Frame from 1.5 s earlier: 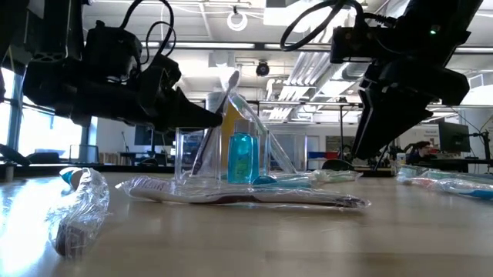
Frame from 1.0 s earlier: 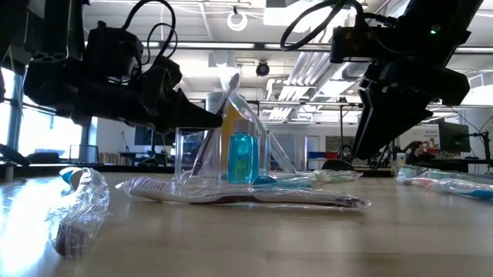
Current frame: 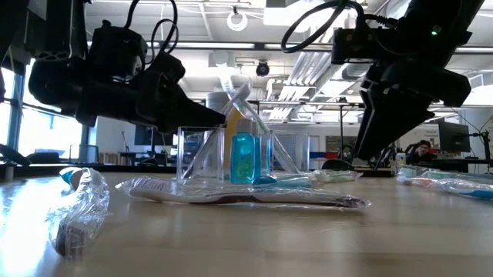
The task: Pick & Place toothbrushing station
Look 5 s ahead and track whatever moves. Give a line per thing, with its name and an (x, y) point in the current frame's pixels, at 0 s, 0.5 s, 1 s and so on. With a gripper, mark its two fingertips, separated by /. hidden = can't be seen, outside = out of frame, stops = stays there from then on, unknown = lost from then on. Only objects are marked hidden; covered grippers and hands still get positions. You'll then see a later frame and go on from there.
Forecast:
wrapped green and white toothbrush: (451, 175) (451, 175) (451, 175) (451, 175) (451, 175) (451, 175) (449, 173) (445, 170) (433, 157) (339, 79) (282, 63)
robot's left gripper: (225, 121)/(223, 117) (225, 120)/(223, 117) (212, 97)/(210, 96) (171, 116)/(164, 116) (165, 112)/(150, 110) (157, 126)/(137, 122) (167, 146)/(146, 143) stops
robot's right gripper: (361, 159)/(359, 152) (362, 159)/(359, 152) (374, 118)/(376, 116) (417, 103)/(422, 102) (393, 119)/(405, 115) (391, 154)/(406, 150) (393, 172)/(408, 169) (399, 172)/(400, 172) (371, 142)/(371, 142) (305, 15)/(305, 15) outside

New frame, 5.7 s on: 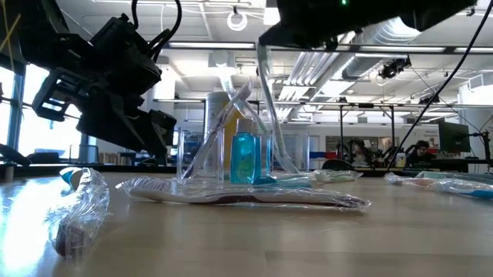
wrapped green and white toothbrush: (272, 106) (275, 119) (270, 123) (269, 118) stops
robot's left gripper: (165, 150)/(144, 145) (170, 143)/(150, 138) (172, 142)/(152, 138) (172, 142)/(153, 138) (172, 142)/(153, 138) (172, 142)/(153, 138) (172, 142)/(152, 138) (172, 142)/(152, 138) (172, 142)/(153, 138) (166, 144)/(149, 132) (141, 139)/(122, 116)
robot's right gripper: (260, 42)/(260, 42) (266, 60)/(267, 60) (263, 67)/(273, 69) (286, 37)/(301, 36) (309, 48)/(325, 41) (316, 47)/(332, 38) (317, 48)/(332, 37) (316, 55)/(331, 44) (317, 56)/(332, 46) (313, 57)/(328, 48) (302, 61)/(316, 53)

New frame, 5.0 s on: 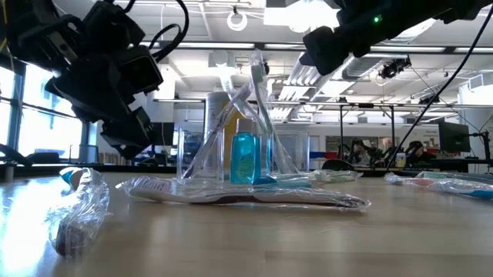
wrapped dark purple toothbrush: (80, 213) (80, 213) (81, 213) (119, 201) (182, 182) (193, 159) (193, 38) (208, 41) (217, 34) (208, 50) (192, 74)
wrapped maroon and white toothbrush: (243, 195) (243, 195) (243, 195) (251, 195) (264, 195) (269, 194) stops
robot's left gripper: (141, 139)/(122, 116) (121, 139)/(84, 128) (121, 170)/(89, 168) (115, 198)/(82, 200) (88, 198)/(84, 198) (108, 131)/(107, 130) (132, 7)/(132, 7) outside (175, 5)/(174, 5) (159, 17)/(159, 17) (148, 38)/(147, 38)
robot's right gripper: (302, 61)/(316, 53) (301, 61)/(316, 53) (298, 61)/(312, 53) (296, 61)/(309, 53) (296, 61)/(309, 54) (296, 63)/(309, 55) (297, 64)/(310, 56) (295, 66)/(308, 58) stops

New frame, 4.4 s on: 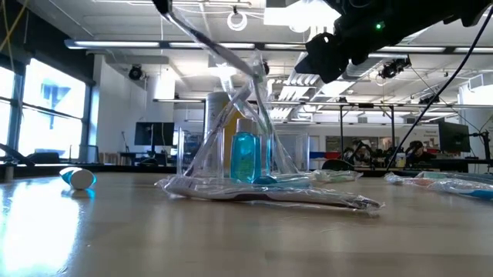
wrapped dark purple toothbrush: (211, 45) (195, 69) (182, 91) (184, 105) (186, 119) (191, 126) (200, 121) (210, 118) stops
robot's left gripper: (167, 14)/(166, 13) (147, 34)/(147, 34) (149, 50)/(149, 50) (156, 76)/(156, 76) (167, 72)/(165, 73) (183, 89)/(179, 89) (202, 71)/(189, 73) (240, 42)/(220, 52) outside outside (90, 102)/(55, 100)
robot's right gripper: (297, 69)/(309, 61) (297, 69)/(310, 61) (296, 69)/(309, 61) (293, 70)/(305, 63) (289, 76)/(302, 69) (290, 77)/(303, 70) stops

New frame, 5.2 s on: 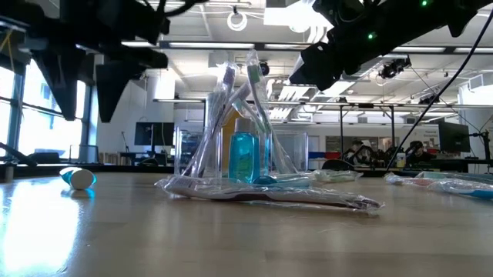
wrapped green and white toothbrush: (267, 118) (267, 118) (267, 118) (267, 118) (267, 118) (267, 118) (267, 118) (267, 118) (260, 107) (245, 79) (263, 86)
wrapped dark purple toothbrush: (213, 119) (213, 119) (213, 119) (213, 119) (213, 119) (213, 119) (213, 119) (213, 119) (203, 119) (179, 117) (189, 115)
clear plastic organizer: (241, 157) (241, 157) (241, 157) (241, 157) (241, 157) (241, 157) (241, 157) (241, 157) (238, 153) (232, 142) (235, 143)
small blue mouthwash bottle: (243, 153) (243, 153) (243, 153) (243, 153) (243, 153) (243, 153) (243, 153) (243, 153) (236, 150) (218, 141) (224, 143)
wrapped pale green toothbrush: (264, 133) (264, 133) (264, 133) (264, 133) (264, 133) (264, 133) (264, 133) (264, 133) (262, 128) (255, 116) (264, 127)
small blue mouthwash bottle: (283, 183) (283, 183) (283, 183) (283, 183) (283, 183) (283, 183) (283, 183) (283, 183) (283, 183) (283, 183) (293, 183)
robot's left gripper: (107, 124)/(77, 124) (115, 154)/(88, 157) (104, 164)/(76, 169) (107, 173)/(78, 179) (114, 180)/(84, 185) (112, 181)/(81, 186) (106, 192)/(75, 197) (97, 190)/(64, 194) (94, 193)/(61, 196) (102, 188)/(70, 192) (127, 173)/(101, 178)

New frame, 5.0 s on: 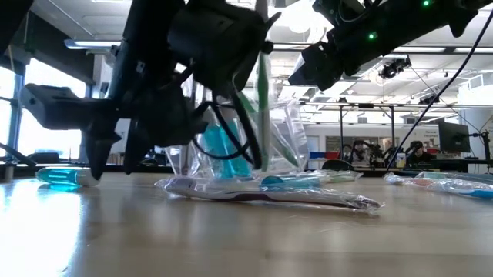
wrapped green and white toothbrush: (263, 86) (269, 98) (274, 108) (271, 110) (268, 111) stops
wrapped dark purple toothbrush: (189, 115) (203, 118) (215, 120) (217, 122) (219, 123) stops
small blue mouthwash bottle: (69, 176) (69, 176) (69, 176) (69, 176) (69, 176) (68, 176) (65, 176) (62, 176) (59, 171) (68, 136) (125, 98)
clear plastic organizer: (235, 143) (240, 148) (244, 153) stops
small blue mouthwash bottle: (224, 143) (234, 146) (242, 148) (243, 149) stops
small blue mouthwash bottle: (293, 183) (300, 184) (305, 184) (308, 184) stops
robot's left gripper: (127, 173)/(101, 178) (131, 164)/(108, 170) (155, 152)/(137, 159) (149, 149)/(131, 155) (131, 145)/(107, 150) (96, 154)/(64, 158) (96, 162)/(69, 166) (92, 185)/(63, 189) (78, 187)/(63, 189) (91, 140)/(76, 141) (151, 55)/(134, 50)

